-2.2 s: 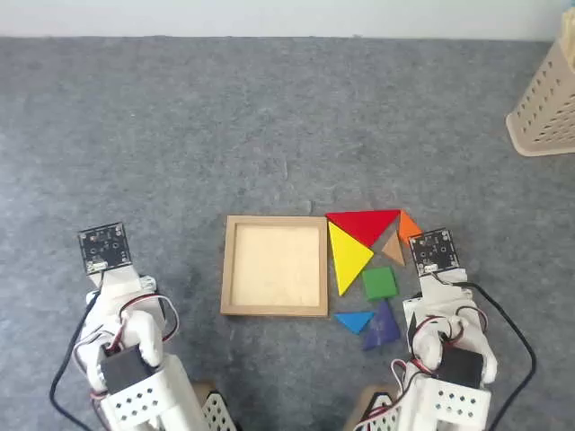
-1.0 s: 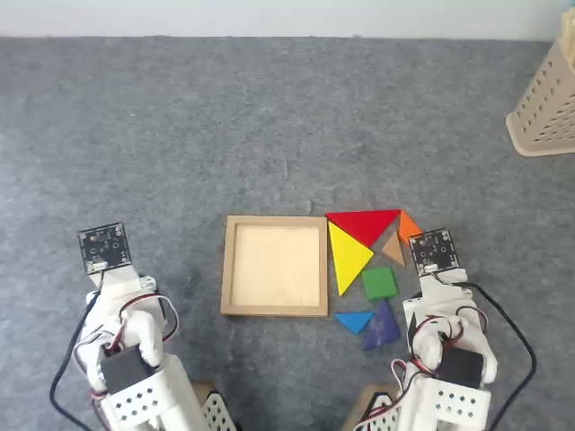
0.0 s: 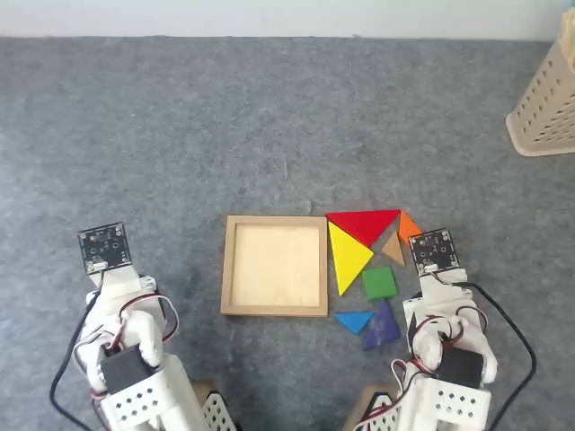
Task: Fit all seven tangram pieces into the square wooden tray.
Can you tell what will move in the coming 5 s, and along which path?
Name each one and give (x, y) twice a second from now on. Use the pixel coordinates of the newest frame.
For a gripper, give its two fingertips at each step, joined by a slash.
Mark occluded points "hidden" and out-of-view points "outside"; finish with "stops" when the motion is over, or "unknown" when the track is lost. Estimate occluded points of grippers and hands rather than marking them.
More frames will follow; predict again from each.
large red triangle: (365, 224) (365, 224) (365, 224) (365, 224) (365, 224) hidden hidden hidden hidden hidden (373, 215)
right gripper: (426, 325)/(435, 323) (424, 325)/(433, 323) (420, 324)/(428, 320) (422, 315)/(430, 310) (398, 285)/(410, 279) (338, 260)/(361, 245) (332, 260)/(362, 243) (337, 257)/(366, 242) (344, 254)/(370, 242) (339, 253)/(364, 241) (337, 253)/(361, 241)

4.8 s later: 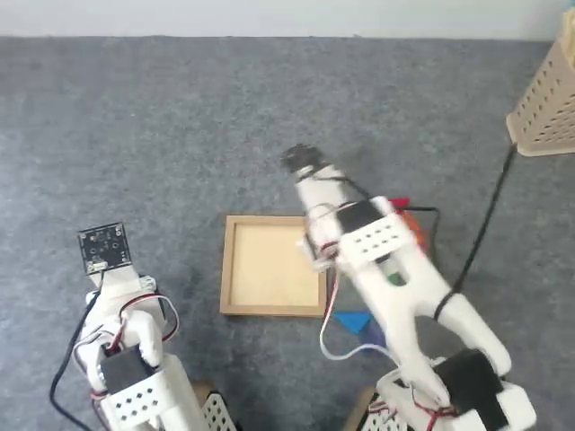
large yellow triangle: hidden (371, 249) (371, 249) (368, 248) (356, 246) (296, 251) (265, 264) (265, 268) (268, 270) (261, 264) (251, 263)
right gripper: (329, 255)/(353, 242) (348, 250)/(374, 239) (355, 251)/(382, 241) (357, 249)/(378, 241) (345, 249)/(365, 240) (290, 259)/(308, 248) (259, 272)/(277, 259) (253, 275)/(278, 258) (304, 261)/(325, 248) (274, 283)/(292, 267) (259, 287)/(276, 270)

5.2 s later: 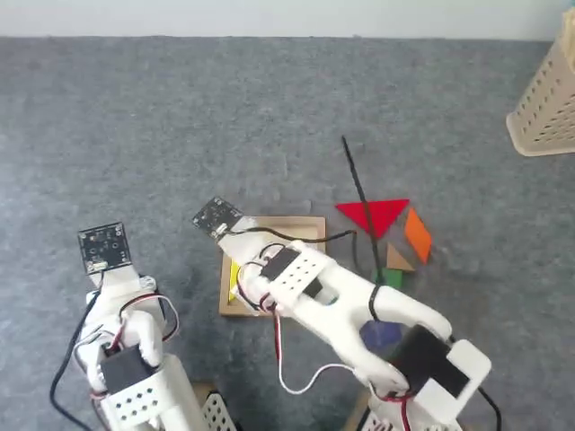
large yellow triangle: (247, 262) (247, 262) (247, 262) (247, 262) (247, 262) (254, 263) (262, 264) stops
square wooden tray: (274, 266) (274, 266) (274, 266) (274, 266) (274, 266) (282, 265) (290, 263) stops
right gripper: (252, 288)/(270, 271) (308, 255)/(328, 242) (308, 255)/(329, 243) (309, 255)/(331, 243) (308, 255)/(331, 243) (319, 248)/(342, 238) (330, 242)/(353, 233) (346, 241)/(361, 226) (362, 242)/(368, 220) (379, 242)/(376, 213) (377, 237)/(377, 207)

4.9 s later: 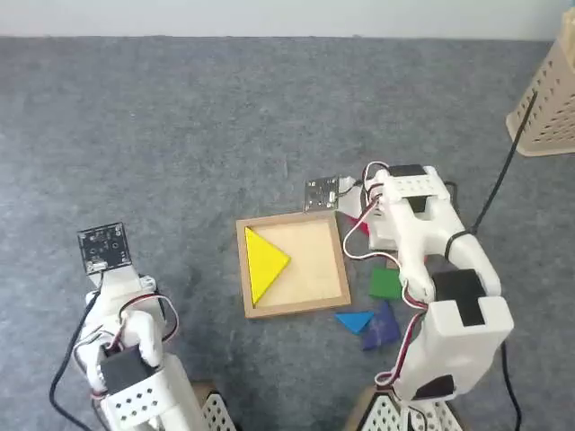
large red triangle: (378, 222) hidden hidden hidden hidden (394, 239) (395, 244) (395, 244) (395, 241) (392, 221) (377, 193)
orange parallelogram: hidden (427, 242) hidden hidden hidden (436, 252) (436, 252) (436, 252) hidden (436, 252) (436, 252)
small brown triangle: (398, 259) hidden (398, 259) hidden hidden hidden hidden hidden (413, 268) (413, 268) hidden
right gripper: (381, 240)/(380, 209) (363, 227)/(364, 199) (358, 243)/(360, 214) (379, 243)/(382, 213) (377, 243)/(382, 213) (376, 239)/(384, 211) (374, 225)/(395, 207) (377, 230)/(405, 227) (391, 230)/(418, 232) (386, 214)/(412, 215) (368, 195)/(391, 187)

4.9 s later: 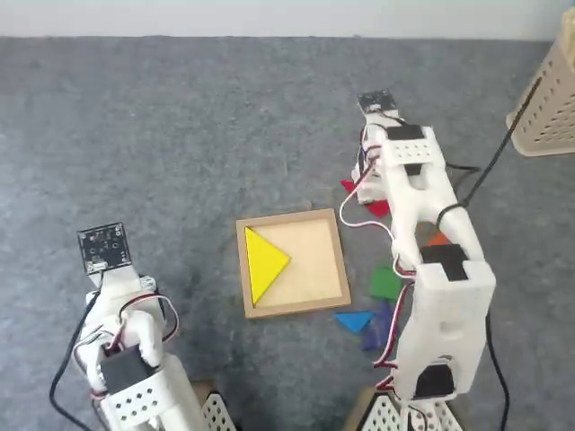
large red triangle: (377, 193) (378, 193) (386, 201) (419, 225) (419, 228) (419, 229) (424, 226) (428, 224) (413, 222) (395, 225) (395, 225)
orange parallelogram: (436, 252) (436, 252) (436, 252) (438, 252) (438, 252) hidden (440, 270) (444, 273) (444, 273) hidden hidden
right gripper: (367, 195)/(392, 189) (372, 195)/(390, 177) (380, 211)/(381, 186) (392, 206)/(403, 187) (392, 197)/(411, 190) (403, 209)/(423, 222) (416, 207)/(432, 223) (425, 204)/(439, 222) (414, 201)/(433, 215) (390, 193)/(414, 183) (384, 189)/(413, 182)

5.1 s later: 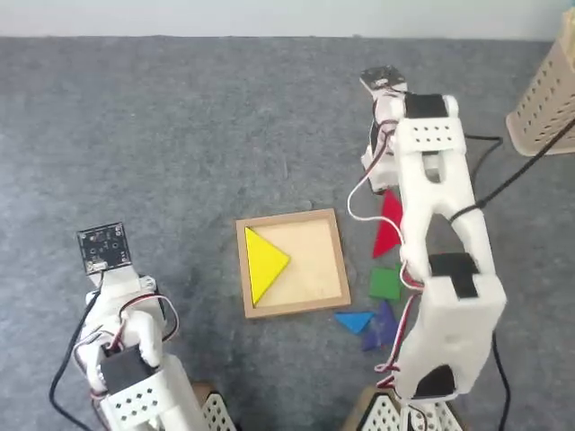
large red triangle: (395, 225) (395, 225) (395, 225) (395, 225) (394, 224) (394, 223) (394, 223) (395, 221) (392, 219) (369, 214) (347, 209)
right gripper: (383, 189)/(412, 181) (378, 211)/(412, 207) (379, 219)/(415, 216) (380, 223)/(417, 220) (380, 222)/(414, 220) (380, 221)/(412, 220) (381, 221)/(413, 220) (383, 219)/(414, 219) (379, 218)/(410, 220) (360, 219)/(389, 215) (341, 221)/(368, 210)

